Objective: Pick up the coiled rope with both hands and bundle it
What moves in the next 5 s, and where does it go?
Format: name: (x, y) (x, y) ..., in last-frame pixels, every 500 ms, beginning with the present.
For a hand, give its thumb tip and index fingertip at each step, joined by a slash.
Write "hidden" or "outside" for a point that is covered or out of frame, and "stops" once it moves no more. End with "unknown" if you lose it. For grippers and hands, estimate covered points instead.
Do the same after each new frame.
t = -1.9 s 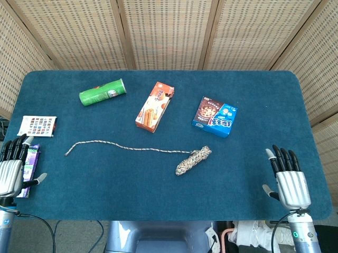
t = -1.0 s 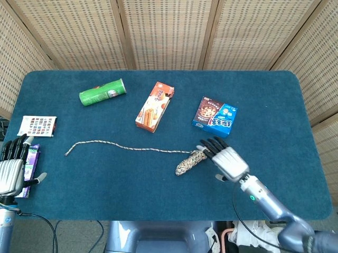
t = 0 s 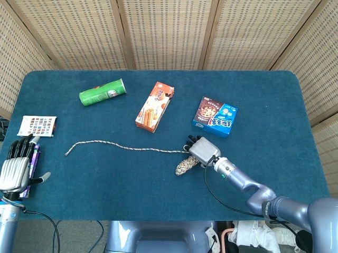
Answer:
coiled beige braided rope: (186, 159) (184, 162) (188, 167) (189, 171) (189, 173) (189, 173) (189, 173) (189, 174) (182, 173) (176, 150) (166, 138)
left robot hand: (50, 173)/(39, 137) (56, 172)/(48, 136) (87, 160)/(90, 134) (105, 151)/(109, 134) (112, 148)/(115, 137) (114, 145)/(116, 139) (116, 143)/(117, 140) (113, 141)/(114, 138) (111, 140)/(112, 137) (112, 146)/(114, 142) (122, 153)/(125, 150)
right robot hand: (202, 166)/(184, 148) (196, 165)/(185, 153) (202, 170)/(192, 159) (203, 174)/(193, 162) (202, 175)/(192, 164) (202, 176)/(193, 164) (202, 176)/(193, 164) (201, 177)/(192, 165) (193, 178)/(185, 165) (186, 156)/(183, 142) (175, 145)/(174, 130)

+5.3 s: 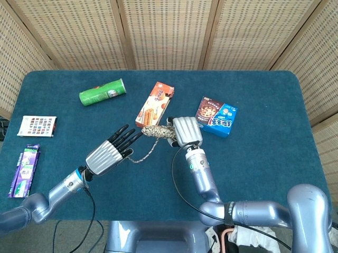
coiled beige braided rope: (160, 133) (154, 137) (149, 142) (144, 152) (140, 155) (137, 150) (137, 140) (140, 131) (145, 126) (150, 124) (149, 129)
left robot hand: (128, 157)/(132, 153) (139, 141)/(143, 137) (146, 125)/(149, 120) (150, 107)/(153, 101) (141, 98)/(143, 93) (127, 100)/(128, 95) (120, 109)/(121, 105) (119, 120)/(122, 115) (125, 128)/(129, 124) (133, 134)/(137, 130) (137, 131)/(142, 126)
right robot hand: (169, 140)/(168, 125) (163, 142)/(161, 128) (158, 148)/(155, 133) (152, 158)/(147, 144) (148, 162)/(144, 149) (145, 160)/(143, 146) (144, 150)/(144, 136) (146, 140)/(149, 126) (149, 134)/(154, 121) (152, 132)/(157, 118) (151, 136)/(155, 123)

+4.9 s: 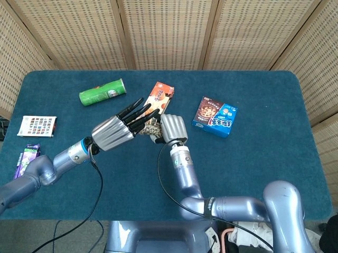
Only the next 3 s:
coiled beige braided rope: (151, 129) (144, 131) (141, 136) (136, 136) (135, 132) (138, 129) (142, 128)
left robot hand: (138, 132)/(144, 128) (130, 123)/(135, 119) (129, 115)/(134, 109) (126, 114)/(131, 107) (124, 122)/(134, 107) (117, 128)/(131, 98) (110, 127)/(119, 93)
right robot hand: (151, 136)/(155, 122) (153, 138)/(154, 124) (148, 143)/(147, 130) (142, 143)/(143, 129) (141, 140)/(143, 126) (144, 137)/(147, 123) (147, 135)/(151, 122)

